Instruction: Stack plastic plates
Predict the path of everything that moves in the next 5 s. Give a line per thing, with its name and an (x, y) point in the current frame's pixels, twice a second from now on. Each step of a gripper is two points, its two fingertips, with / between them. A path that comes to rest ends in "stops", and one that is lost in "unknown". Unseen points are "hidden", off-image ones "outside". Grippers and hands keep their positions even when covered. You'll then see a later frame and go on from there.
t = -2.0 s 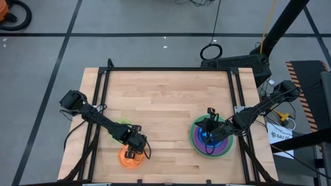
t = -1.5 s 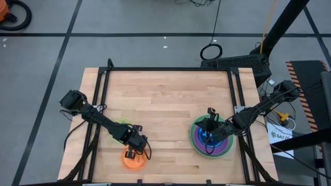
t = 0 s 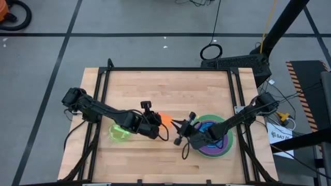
translucent orange plate: (160, 120) (162, 120) (163, 120) (163, 120) (164, 121) (179, 130) (200, 142) (204, 140) (208, 137) stops
robot's left gripper: (158, 113)/(158, 113) (159, 112)/(159, 112) (160, 113)/(160, 113) (160, 112)/(160, 113) (160, 111)/(160, 116) (156, 107)/(156, 113) (154, 106)/(155, 112) (153, 106)/(154, 112) (148, 111)/(149, 118) (130, 123)/(131, 129) (130, 134)/(130, 139)
robot's right gripper: (171, 121)/(172, 120) (171, 118)/(174, 114) (172, 116)/(173, 114) (172, 116)/(172, 116) (172, 116)/(172, 116) (174, 118)/(174, 118) (210, 130)/(210, 130) (216, 122)/(216, 122) (214, 121)/(216, 118) (201, 118)/(203, 114) (198, 120)/(199, 116)

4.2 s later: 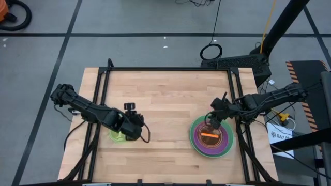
translucent lime green plate: (121, 130) (121, 130) (121, 130) (121, 130) (121, 130) (124, 130) (137, 128) (158, 129) (163, 127) (166, 126) (167, 125)
robot's left gripper: (140, 116)/(140, 122) (127, 127)/(128, 133) (129, 134)/(130, 140) (126, 133)/(129, 141) (127, 134)/(129, 142) (128, 137)/(128, 138) (136, 139)/(136, 139) (153, 141)/(153, 141) (157, 138)/(157, 138) (159, 137)/(159, 137) (160, 134)/(159, 136)
robot's right gripper: (209, 118)/(211, 114) (199, 120)/(200, 116) (198, 118)/(199, 115) (197, 119)/(198, 115) (196, 119)/(197, 114) (196, 117)/(197, 113) (191, 121)/(192, 116) (175, 137)/(174, 132) (169, 138)/(168, 133) (169, 136)/(169, 132) (170, 135)/(170, 135)

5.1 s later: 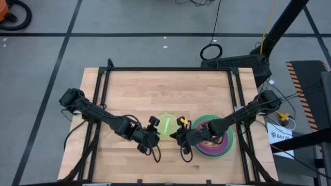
translucent lime green plate: (167, 125) (179, 118) (199, 127) (207, 133) stops
robot's left gripper: (160, 134)/(159, 136) (158, 123)/(156, 128) (156, 120)/(155, 125) (157, 122)/(155, 128) (151, 120)/(150, 125) (146, 111)/(146, 116) (140, 103)/(140, 108) (130, 98)/(130, 103) stops
robot's right gripper: (170, 135)/(170, 135) (180, 129)/(180, 129) (202, 137)/(202, 137) (206, 146)/(207, 144) (204, 146)/(206, 140) (186, 134)/(187, 128) (173, 123)/(172, 118) (192, 113)/(192, 108) (208, 110)/(208, 105) (208, 112)/(208, 109) (207, 111)/(207, 110)

